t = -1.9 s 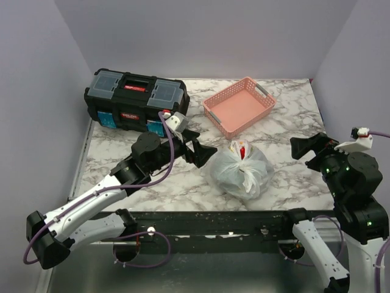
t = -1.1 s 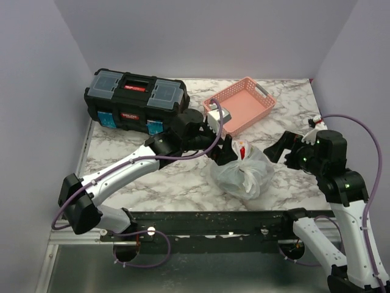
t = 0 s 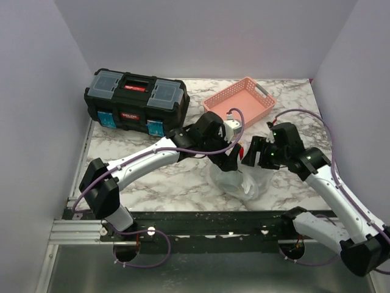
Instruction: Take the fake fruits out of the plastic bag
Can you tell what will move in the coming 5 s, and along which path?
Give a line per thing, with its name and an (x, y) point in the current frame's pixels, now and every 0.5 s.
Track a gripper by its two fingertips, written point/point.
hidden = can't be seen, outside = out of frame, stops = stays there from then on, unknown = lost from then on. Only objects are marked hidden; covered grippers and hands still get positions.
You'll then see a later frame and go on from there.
white plastic bag: (241, 171) (238, 170) (238, 170) (238, 171) (238, 170) (235, 167) (230, 164) (225, 167) (222, 169) (223, 170) (219, 167)
red fake fruit: (241, 155) (239, 154) (240, 154) (241, 154) (242, 153) (238, 151) hidden hidden hidden hidden (224, 153)
robot's left gripper: (226, 156)/(237, 168) (220, 159)/(233, 168) (227, 153)/(240, 163) (229, 159)/(237, 165) (233, 161)/(233, 161) (228, 152)/(229, 152) (208, 151)/(209, 151) (215, 149)/(225, 154) (209, 149)/(222, 154) (213, 156)/(223, 160) (204, 142)/(204, 142)
robot's right gripper: (242, 162)/(258, 164) (239, 162)/(255, 163) (244, 164)/(251, 164) (247, 164)/(248, 164) (249, 163)/(249, 163) (246, 158)/(246, 158) (241, 150)/(241, 150) (230, 157)/(230, 157) (226, 162)/(226, 162) (226, 164)/(226, 164) (229, 161)/(229, 161)

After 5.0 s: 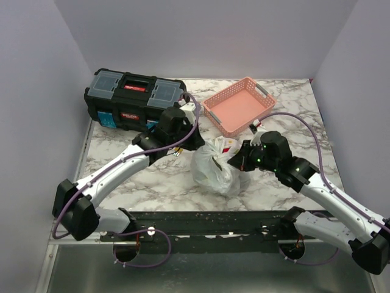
robot's left gripper: (204, 142)/(205, 142) (198, 145)/(198, 145) (201, 146)/(201, 146) (195, 148)/(195, 148) (199, 134)/(214, 145) (201, 140)/(216, 154) (204, 139)/(207, 142) (192, 135)/(193, 135) (207, 131)/(225, 148) (217, 140)/(230, 161) (207, 143)/(208, 144)
robot's right gripper: (229, 161)/(229, 161) (235, 156)/(243, 156) (223, 155)/(238, 152) (235, 151)/(235, 151) (231, 152)/(231, 152) (231, 152)/(231, 152) (233, 153)/(233, 153) (240, 151)/(241, 151) (243, 153)/(244, 153) (243, 153)/(244, 153) (243, 151)/(247, 151)

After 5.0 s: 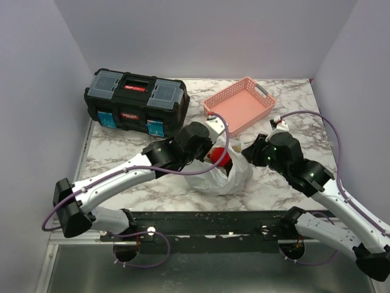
white plastic bag: (218, 166) (218, 166) (218, 166) (217, 167) (213, 159) (205, 153) (199, 152) (199, 154) (199, 154) (197, 156) (195, 157)
red fake fruit: (219, 157) (219, 159) (219, 160) (218, 161) (217, 158) (211, 157) (204, 162) (204, 165) stops
green fake melon: hidden (207, 165) (207, 165) (207, 166) (203, 159) (193, 154) (185, 154) (185, 156) (185, 156) (185, 159) (184, 160)
dark purple fake grapes: hidden hidden hidden hidden (211, 147) (205, 147) (202, 150) stops
robot's left gripper: (207, 144)/(208, 145) (206, 144)/(207, 145) (209, 144)/(209, 145) (209, 144)/(209, 145) (198, 130)/(199, 130) (169, 127)/(169, 127) (174, 133)/(174, 133) (176, 136)/(177, 136) (177, 136)/(177, 136) (178, 138)/(179, 138) (171, 135)/(171, 135)
robot's right gripper: (243, 151)/(247, 151) (227, 142)/(245, 139) (212, 146)/(230, 140) (209, 151)/(221, 146) (231, 133)/(231, 133) (221, 118)/(221, 118) (227, 131)/(231, 130) (209, 136)/(222, 133) (199, 133)/(215, 129) (201, 136)/(210, 134) (207, 128)/(207, 128)

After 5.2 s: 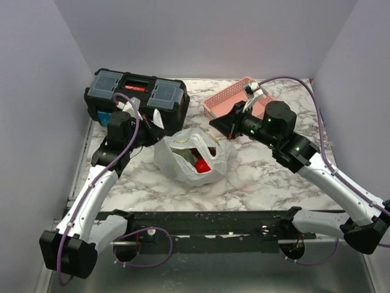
robot's left gripper: (166, 131)/(167, 131) (167, 128)/(167, 128) (169, 129)/(169, 129) (170, 134)/(170, 134) (171, 137)/(171, 137) (171, 138)/(171, 138) (171, 142)/(171, 142) (175, 146)/(176, 146) (176, 146)/(176, 146) (176, 148)/(176, 148) (177, 144)/(178, 144)
robot's right gripper: (210, 122)/(210, 122) (219, 167)/(219, 167) (209, 158)/(215, 154) (180, 143)/(198, 136) (195, 141)/(210, 135) (196, 150)/(196, 150) (200, 134)/(210, 130) (188, 141)/(205, 136) (193, 141)/(212, 136) (195, 145)/(202, 142) (198, 131)/(198, 131)

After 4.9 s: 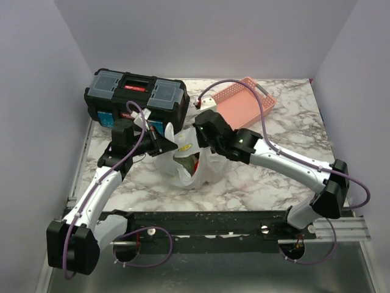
white plastic bag: (191, 157) (195, 155) (194, 155) (195, 156) (197, 156) (199, 156) (198, 158) (197, 159) (195, 164) (200, 170) (199, 169)
red fake fruit: (199, 166) hidden hidden (201, 164) (204, 163) (207, 164) (202, 165) (200, 167) (202, 171) (199, 173) hidden
green fake melon: (184, 164) (184, 160) (183, 159) (183, 159) (183, 156) (186, 152) (183, 157) (180, 160) (179, 162) (180, 170) (180, 170)
robot's left gripper: (177, 145)/(177, 145) (175, 142)/(175, 142) (164, 142)/(179, 139) (157, 137)/(178, 137) (165, 129)/(166, 129) (172, 112)/(172, 111) (170, 125)/(170, 125) (169, 130)/(169, 130) (169, 132)/(169, 131) (155, 151)/(168, 148) (153, 152)/(169, 157)
robot's right gripper: (198, 134)/(198, 134) (198, 128)/(198, 128) (195, 130)/(195, 130) (201, 134)/(201, 134) (220, 129)/(220, 128) (218, 169)/(219, 169) (211, 165)/(218, 162) (189, 149)/(195, 146) (187, 172)/(187, 172) (200, 187)/(205, 185) (181, 183)/(194, 177)

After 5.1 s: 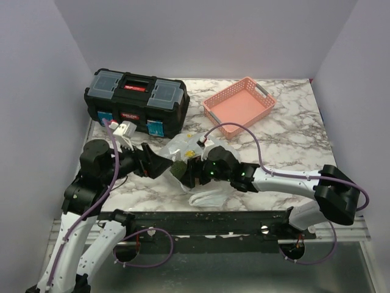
white plastic bag: (199, 168) (198, 167) (196, 165) (195, 164) (195, 164) (195, 165) (198, 167) (196, 170) (191, 179) (193, 176) (196, 176)
green fake melon: (180, 170) (179, 171) (180, 170) (180, 169) (180, 168) (179, 167) (179, 169) (175, 169) (173, 177) (176, 177) (180, 177)
robot's left gripper: (156, 155)/(173, 161) (150, 155)/(169, 156) (156, 143)/(157, 143) (157, 145)/(160, 146) (161, 143)/(178, 154) (157, 149)/(158, 149) (165, 147)/(166, 147) (164, 145)/(165, 145) (160, 154)/(161, 154) (156, 158)/(156, 158) (165, 158)/(165, 158)
robot's right gripper: (179, 181)/(192, 175) (173, 179)/(185, 175) (187, 179)/(201, 175) (198, 183)/(212, 176) (193, 181)/(208, 173) (203, 184)/(218, 180) (199, 181)/(213, 175) (178, 173)/(184, 169) (175, 205)/(181, 201) (186, 186)/(199, 181) (201, 187)/(215, 181)

